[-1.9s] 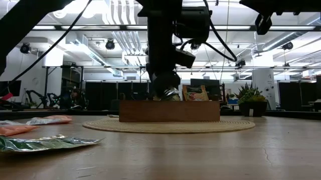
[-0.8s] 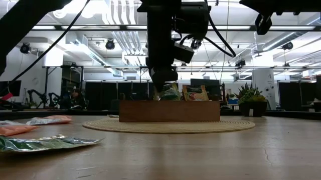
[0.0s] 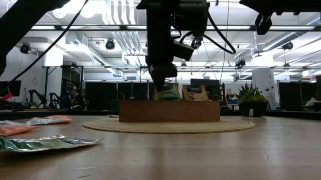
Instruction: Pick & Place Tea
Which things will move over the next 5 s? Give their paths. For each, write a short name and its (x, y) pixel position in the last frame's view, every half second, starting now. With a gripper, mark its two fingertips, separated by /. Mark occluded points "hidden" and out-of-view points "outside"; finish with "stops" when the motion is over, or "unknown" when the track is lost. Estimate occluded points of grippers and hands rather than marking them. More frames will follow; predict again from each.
robot's left gripper: (158, 85)/(158, 88) (157, 84)/(157, 89) (166, 67)/(168, 70) (183, 63)/(183, 63) (172, 89)/(172, 89) (173, 93)/(173, 93) (173, 95)/(173, 95) (173, 96)/(173, 96) (172, 96)/(172, 96) (171, 101)/(171, 101) (166, 111)/(166, 111)

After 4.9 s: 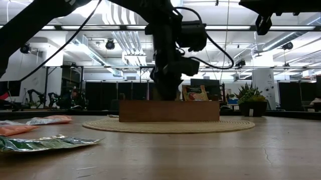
robot's left gripper: (168, 109)/(168, 109) (170, 106)/(170, 106) (168, 91)/(168, 91) (167, 46)/(167, 46) (140, 15)/(140, 12) outside (60, 9)/outside (40, 103)/(9, 99) (63, 106)/(52, 103) (62, 129)/(52, 132) (51, 144)/(40, 148)

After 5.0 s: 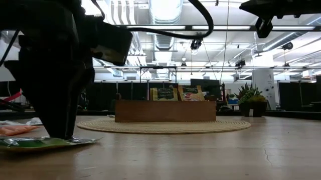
shiny green tea packet: (41, 143) (44, 150) (48, 136) (85, 143) (85, 143) (85, 143) (85, 143) (85, 143) (89, 139) (110, 121) (142, 71)
robot's left gripper: (51, 144)/(40, 148) (49, 136)/(49, 136) (67, 101)/(67, 101) (92, 86)/(92, 86) (107, 52)/(107, 52) (109, 45)/(127, 22) (97, 55)/(117, 35) (78, 101)/(97, 91) (62, 146)/(77, 148) (64, 177)/(64, 177) (135, 76)/(135, 76)

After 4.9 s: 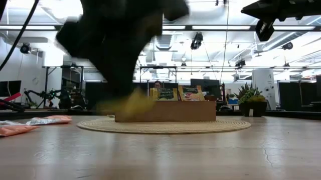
shiny green tea packet: (126, 106) (164, 60) (167, 58) (171, 67) (164, 82) (180, 46) hidden (205, 1) (207, 9) (196, 20) (195, 22)
robot's left gripper: (117, 102)/(117, 102) (162, 58)/(162, 58) (166, 58)/(166, 58) (170, 66)/(170, 66) (164, 78)/(164, 78) (173, 58)/(173, 58) (196, 0)/(196, 0) outside (203, 9)/(203, 9) (191, 21)/(191, 21) (190, 24)/(190, 24)
robot's right gripper: (242, 10)/(242, 10) (242, 10)/(242, 10) (242, 10)/(242, 10) (242, 10)/(242, 10) (241, 11)/(241, 11) (240, 12)/(240, 12) (242, 6)/(242, 6) outside/(242, 10) (234, 1)/(233, 14) (217, 7)/(217, 19) (206, 15)/(207, 24)

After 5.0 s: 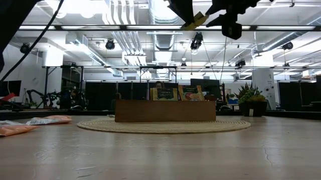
shiny green tea packet: (195, 22) (194, 22) (196, 22) (197, 22) (198, 21) (199, 14) (182, 1) (167, 2) (161, 1) stops
robot's left gripper: (190, 24)/(190, 24) (189, 24)/(189, 24) (191, 24)/(191, 24) (193, 24)/(194, 24) (176, 15)/(183, 8) outside outside outside outside (156, 0)/outside outside
robot's right gripper: (206, 15)/(207, 24) (201, 18)/(202, 27) (200, 18)/(201, 26) (202, 21)/(202, 21) (202, 21)/(202, 21) (202, 13)/(202, 13) outside outside outside outside outside

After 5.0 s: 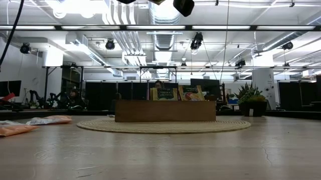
shiny green tea packet: (159, 0) (159, 0) (159, 0) (163, 0) (167, 0) (168, 17) (166, 45) (164, 74) (166, 85) (169, 98) (169, 103)
robot's left gripper: outside outside outside outside outside (137, 6)/outside (117, 13)/(120, 2) (116, 8)/outside (115, 5)/outside stops
robot's right gripper: outside outside outside outside outside (179, 1)/(179, 1) (173, 41)/(173, 41) (170, 71)/(170, 71) (170, 80)/(170, 80) (173, 92)/(173, 92) (176, 94)/(173, 93)

